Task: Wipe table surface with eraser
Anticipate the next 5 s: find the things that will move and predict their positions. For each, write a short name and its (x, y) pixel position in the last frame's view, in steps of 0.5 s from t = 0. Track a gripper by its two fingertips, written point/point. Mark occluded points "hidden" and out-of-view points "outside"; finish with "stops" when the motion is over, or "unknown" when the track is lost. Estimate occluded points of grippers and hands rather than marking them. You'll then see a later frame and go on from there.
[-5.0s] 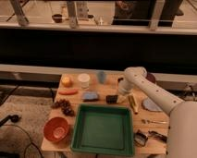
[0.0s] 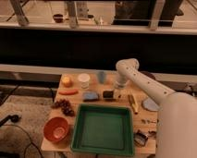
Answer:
black eraser: (112, 95) (112, 95) (111, 95) (111, 96) (111, 96) (111, 96) (112, 96) (112, 97) (112, 98) stops
robot's right gripper: (113, 92)/(113, 91) (113, 92)/(113, 91) (113, 93)/(113, 92) (113, 93)/(112, 92) (113, 93)/(113, 92) (113, 94)/(113, 93) (113, 96)/(113, 91) (114, 101)/(113, 88) (114, 101)/(113, 89) (115, 97)/(115, 94) (115, 97)/(115, 94)

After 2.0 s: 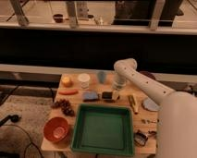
robot's right gripper: (113, 93)/(113, 92) (113, 94)/(113, 93) (113, 96)/(113, 91) (114, 101)/(113, 88) (114, 101)/(113, 89) (115, 97)/(115, 94) (115, 97)/(115, 94) (114, 101)/(114, 90) (114, 103)/(114, 88) stops

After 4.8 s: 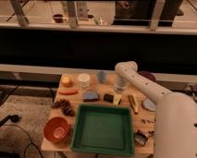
black eraser: (112, 99) (112, 99) (112, 99) (112, 99) (112, 100) (114, 100) (116, 98) (115, 96) (112, 97) (112, 98) (114, 97)
robot's right gripper: (114, 104)/(114, 90) (114, 104)/(113, 90) (115, 104)/(114, 92) (115, 99)/(114, 95) (115, 97)/(114, 96) (116, 98)/(116, 97) (120, 97)/(120, 96) (118, 94)/(118, 93) (113, 94)/(113, 93) (115, 96)/(115, 95) (120, 96)/(120, 95)

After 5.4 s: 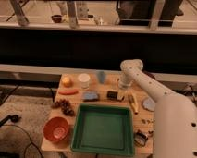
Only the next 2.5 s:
black eraser: (115, 96) (114, 97) (113, 100) (116, 100) (114, 95) (111, 98)
robot's right gripper: (118, 93)/(118, 92) (115, 94)/(115, 93) (115, 97)/(115, 96) (118, 97)/(118, 96) (116, 92)/(116, 91) (112, 94)/(112, 93)

